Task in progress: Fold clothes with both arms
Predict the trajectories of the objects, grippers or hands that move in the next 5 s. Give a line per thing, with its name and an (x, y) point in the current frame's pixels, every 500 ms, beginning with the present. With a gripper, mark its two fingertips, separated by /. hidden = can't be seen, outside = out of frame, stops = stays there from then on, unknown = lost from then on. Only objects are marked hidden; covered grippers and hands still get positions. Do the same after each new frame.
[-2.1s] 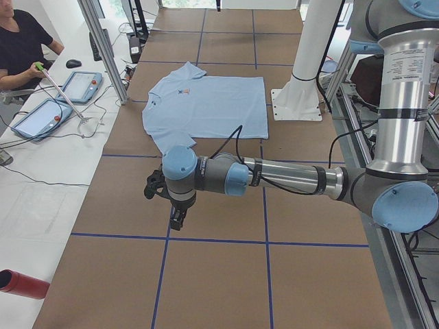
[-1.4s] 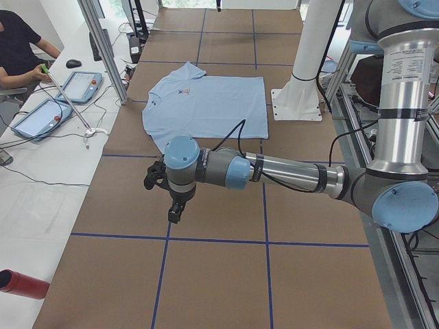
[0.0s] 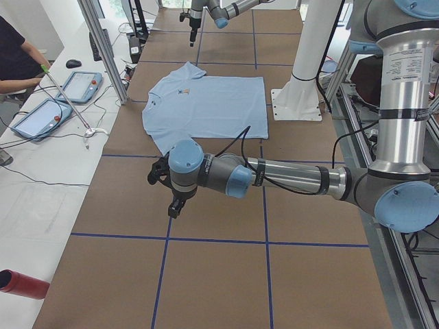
robot's left gripper: (177, 212)/(190, 191) (177, 213)/(190, 191) (177, 213)/(190, 191) (177, 213)/(190, 192) (178, 214)/(190, 192) (178, 209)/(191, 188) (177, 176)/(186, 157) (168, 160)/(172, 143) (168, 158)/(169, 144) (168, 159)/(169, 150) (168, 157)/(169, 151)
robot's right gripper: (192, 47)/(194, 42) (184, 60)/(187, 54) (187, 65)/(189, 60) (188, 66)/(189, 64) (183, 76)/(183, 76) (178, 86)/(179, 85) (183, 84)/(186, 80) (201, 59)/(205, 55) (206, 48)/(211, 45) stops

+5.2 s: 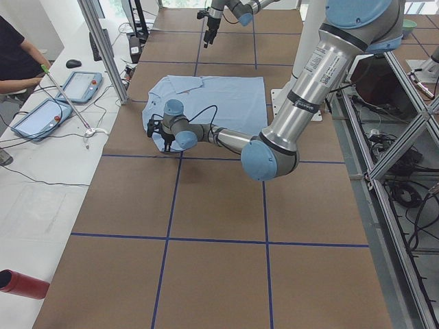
robot's left gripper: (167, 152)/(168, 149) (169, 129)/(169, 129) (178, 111)/(178, 110) (191, 100)/(190, 89) (200, 100)/(200, 84) (201, 101)/(200, 85) (201, 101)/(200, 86) (200, 101)/(200, 86) (201, 102)/(200, 86) (223, 112)/(220, 97) (250, 134)/(245, 120)
robot's right gripper: (206, 48)/(211, 45) (206, 49)/(211, 45) (206, 49)/(211, 45) (213, 56)/(218, 52) (240, 70)/(246, 66) (257, 76)/(263, 71) (261, 78)/(267, 74) (262, 80)/(266, 77) (263, 79)/(263, 79) stops

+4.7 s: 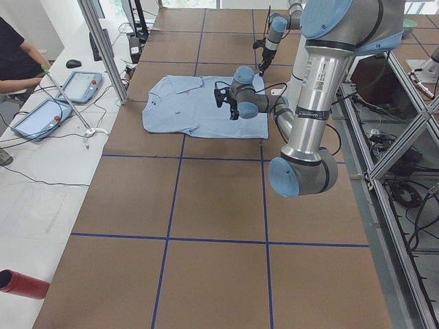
light blue T-shirt: (205, 107) (205, 107) (205, 107) (205, 107) (205, 107) (205, 107) (205, 107) (203, 106) (202, 105) (197, 104) (189, 104)
robot's left gripper: (235, 123)/(231, 108) (255, 137)/(250, 123) (266, 141)/(261, 130) (269, 140)/(265, 132) (268, 135)/(267, 131) (268, 132)/(268, 132) (274, 120)/(273, 120) (276, 106)/(276, 106) (244, 101)/(244, 101) (202, 108)/(202, 108) (171, 119)/(171, 119)
robot's right gripper: (261, 76)/(261, 76) (261, 76)/(261, 76) (261, 76)/(261, 76) (261, 76)/(262, 76) (261, 76)/(261, 76) (261, 76)/(261, 76) (265, 70)/(265, 70) (267, 58)/(267, 58) (244, 61)/(244, 61) (212, 62)/(212, 62) (187, 65)/(187, 65)

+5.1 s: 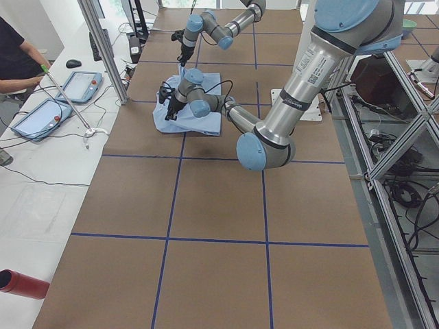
light blue T-shirt: (188, 104) (187, 105) (187, 105) (187, 106) (187, 106) (187, 106) (187, 106) (195, 102) (206, 96) (218, 91) (227, 90)
robot's left gripper: (167, 120)/(167, 119) (159, 123)/(159, 123) (157, 125)/(157, 122) (156, 123)/(156, 115) (158, 123)/(158, 115) (158, 123)/(158, 115) (158, 123)/(158, 116) (158, 124)/(158, 116) (158, 121)/(159, 113) (169, 115)/(170, 107) (188, 109)/(189, 100)
robot's right gripper: (183, 67)/(183, 66) (177, 70)/(177, 70) (175, 72)/(178, 70) (198, 71)/(202, 69) (212, 74)/(218, 71) (214, 76)/(220, 72) (215, 77)/(220, 74) (217, 76)/(217, 76) (221, 71)/(221, 71) (259, 63)/(259, 63) (285, 63)/(285, 63)

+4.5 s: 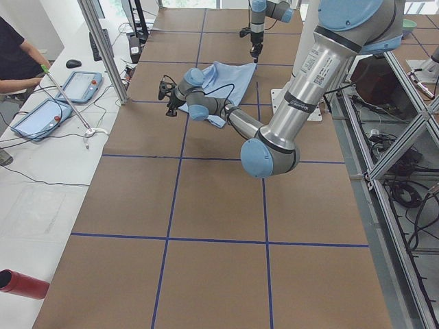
light blue T-shirt: (219, 90) (227, 90) (235, 89) (243, 88) (244, 88) (243, 88) (228, 93) (214, 97) (202, 101) stops
robot's left gripper: (171, 114)/(171, 106) (191, 109)/(191, 99) (221, 116)/(217, 102) (236, 122)/(232, 111) (237, 120)/(235, 115) (234, 114)/(234, 114) (211, 113)/(211, 113) (169, 101)/(169, 101) (166, 100)/(166, 96) (177, 105)/(176, 96) (178, 107)/(177, 98)
robot's right gripper: (263, 63)/(263, 63) (284, 64)/(285, 62) (258, 58)/(264, 55) (243, 58)/(251, 55) (242, 59)/(251, 56) (242, 61)/(250, 58) (240, 61)/(249, 58) (239, 62)/(248, 59) (235, 72)/(243, 69) (239, 83)/(244, 77) (242, 87)/(242, 82)

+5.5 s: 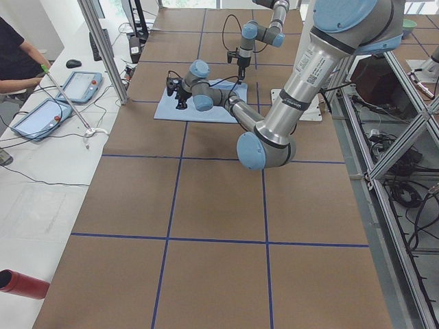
robot's left gripper: (178, 109)/(177, 100) (178, 108)/(177, 99) (178, 108)/(177, 99) (178, 108)/(177, 99) (181, 102)/(181, 93) (184, 99)/(183, 90) (184, 99)/(184, 90) (184, 99)/(184, 90) (184, 99)/(184, 90) (184, 99)/(184, 90) (195, 103)/(193, 94)

